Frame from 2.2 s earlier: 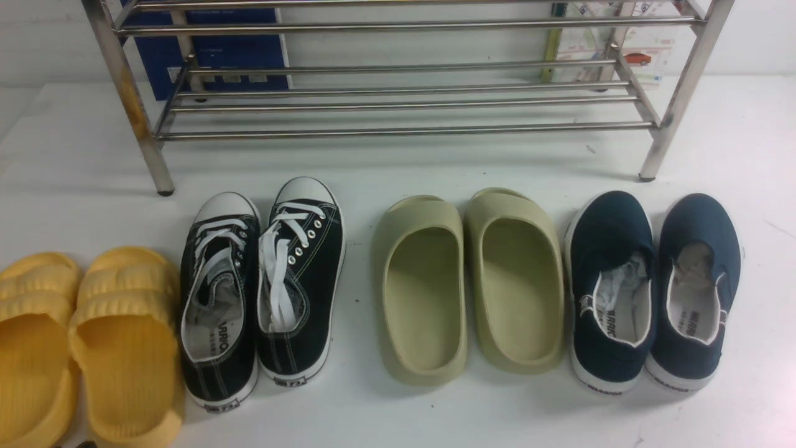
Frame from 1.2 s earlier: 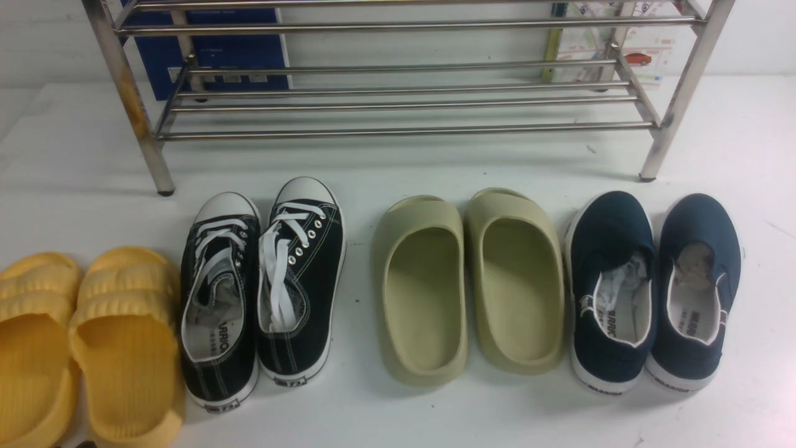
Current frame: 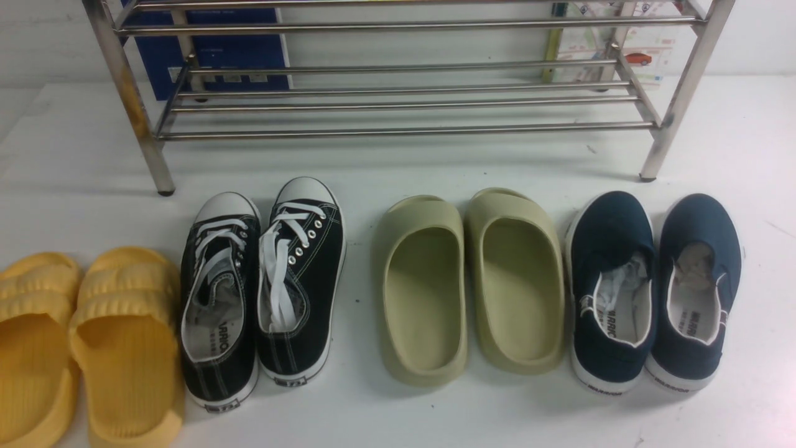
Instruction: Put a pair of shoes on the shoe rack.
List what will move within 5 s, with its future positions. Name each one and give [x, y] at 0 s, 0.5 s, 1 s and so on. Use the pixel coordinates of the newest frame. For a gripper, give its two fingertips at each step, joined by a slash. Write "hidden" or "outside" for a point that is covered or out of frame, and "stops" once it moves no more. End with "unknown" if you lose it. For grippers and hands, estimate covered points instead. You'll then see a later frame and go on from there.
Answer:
black lace-up sneaker: [221, 302] [221, 302] [221, 302] [218, 287] [213, 214] [239, 171] [244, 147] [250, 123] [255, 106] stops
robot's left gripper: outside [144, 302]/[174, 290] [173, 313]/[201, 306] [188, 300]/[188, 300] [170, 213]/[170, 213] [216, 163]/[216, 163] [248, 128]/[248, 128] [215, 103]/[215, 103] [232, 99]/[232, 99] [229, 102]/[244, 97] [199, 126]/[247, 99]

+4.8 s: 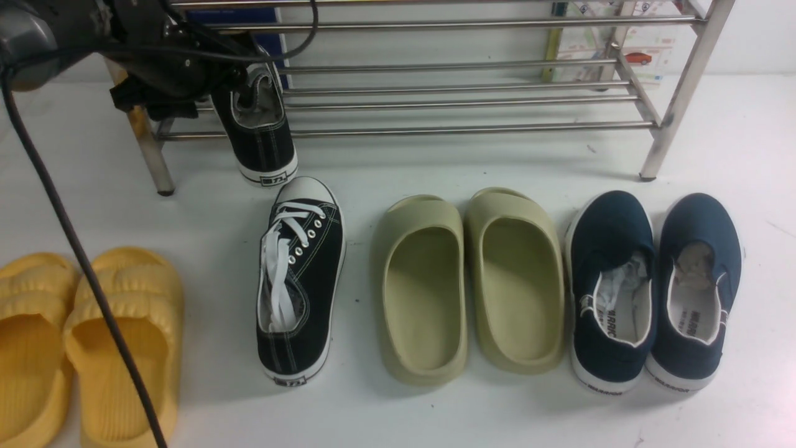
robot's left gripper: [200, 108]/[245, 89] [223, 153]/[263, 127] [227, 143]/[227, 143] [218, 131]/[218, 131] [219, 121]/[225, 120] [203, 105]/[237, 96] [214, 145]/[215, 145] [244, 156]/[244, 156] [245, 148]/[245, 148] [211, 120]/[211, 120] [46, 134]/[46, 134]

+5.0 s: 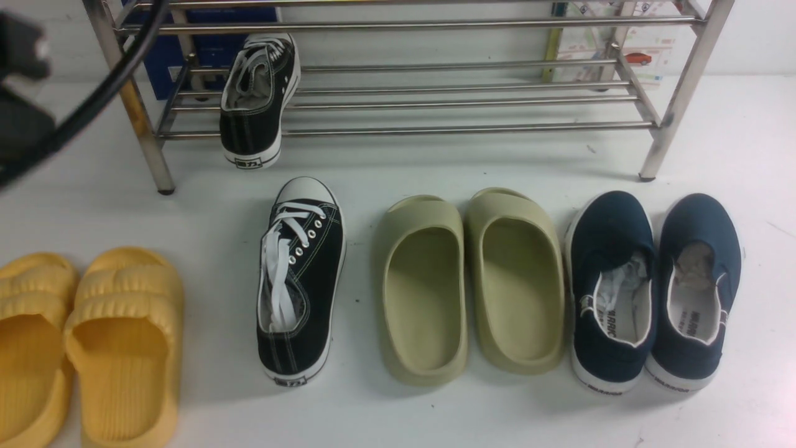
robot's left gripper: [46, 134]/[46, 134] [30, 372]/[30, 372] [31, 361]/[31, 361] [7, 372]/[7, 372] [26, 433]/[26, 433] [10, 394]/[10, 394] [44, 394]/[46, 394] outside [97, 190]/[102, 188] [227, 275]/[250, 266] [216, 314]/[268, 302]

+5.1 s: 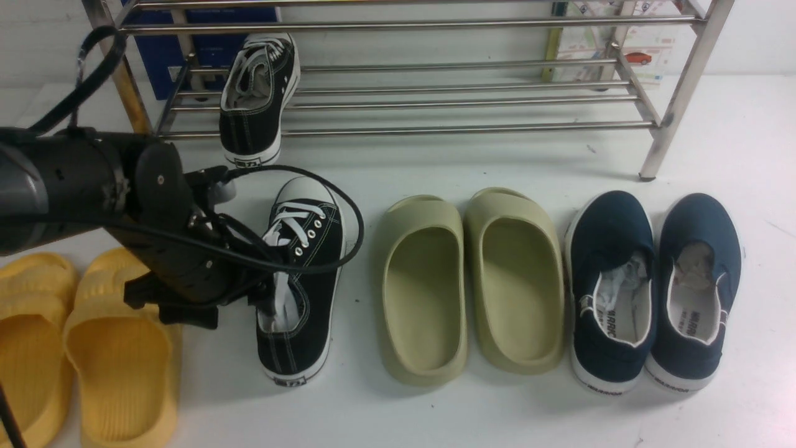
black lace-up sneaker: [300, 281] [297, 279] [317, 216] [345, 154] [350, 130] [342, 111] [333, 103] stops
robot's left gripper: [218, 319]/[269, 307] [264, 306]/[273, 304] [277, 225]/[277, 225] [313, 177]/[313, 177] [316, 149]/[316, 149] [317, 127]/[317, 127] [303, 110]/[303, 110] [295, 109]/[315, 105] [273, 98]/[300, 94] [327, 143]/[327, 143] [324, 131]/[324, 131]

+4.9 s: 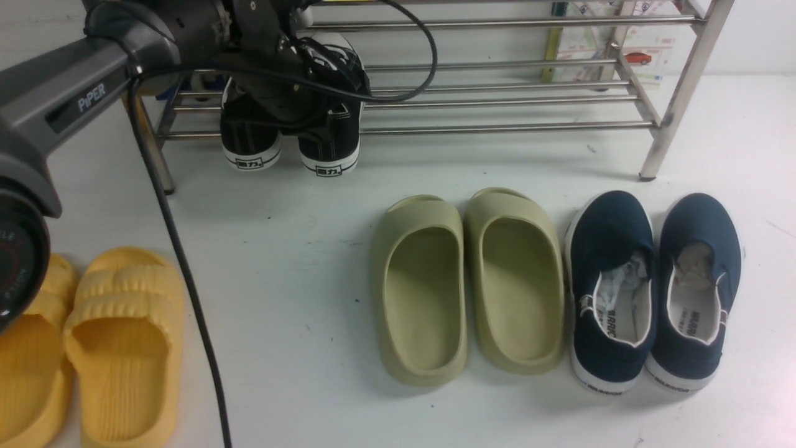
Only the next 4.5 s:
robot's left gripper: [325, 134]/[325, 134] [321, 134]/[321, 134] [268, 113]/[308, 106] [140, 63]/[140, 63] [102, 373]/[102, 373] [68, 306]/[68, 306] outside stops

